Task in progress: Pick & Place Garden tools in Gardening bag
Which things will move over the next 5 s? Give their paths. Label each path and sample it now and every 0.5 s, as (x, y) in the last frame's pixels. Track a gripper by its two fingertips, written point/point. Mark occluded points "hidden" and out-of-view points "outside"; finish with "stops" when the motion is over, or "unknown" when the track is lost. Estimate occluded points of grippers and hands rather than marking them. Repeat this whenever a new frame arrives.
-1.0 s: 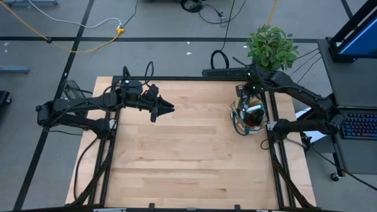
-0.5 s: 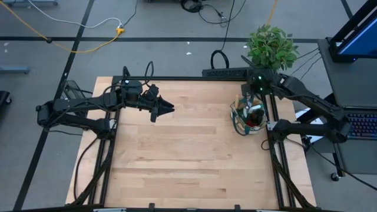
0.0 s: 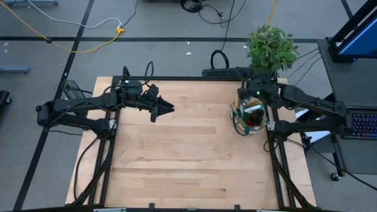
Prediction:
robot's left gripper: (174, 106)/(175, 110) (174, 106)/(175, 110) (175, 106)/(175, 110) (175, 106)/(175, 110) (175, 106)/(175, 110) (173, 108)/(173, 111) (164, 103)/(164, 107) (152, 99)/(153, 104) (154, 107)/(155, 112) (148, 108)/(148, 113) (149, 111)/(150, 116)
robot's right gripper: (247, 81)/(249, 80) (247, 83)/(250, 82) (245, 89)/(248, 88) (245, 93)/(247, 92) (241, 96)/(247, 92) (243, 87)/(252, 83) (250, 92)/(250, 92) (251, 112)/(251, 112) (253, 116)/(253, 116) (251, 126)/(251, 126) (243, 134)/(243, 134)

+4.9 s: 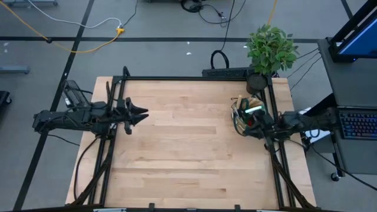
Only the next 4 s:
robot's right gripper: (244, 132)/(244, 132) (247, 146)/(247, 146) (243, 148)/(243, 148) stops

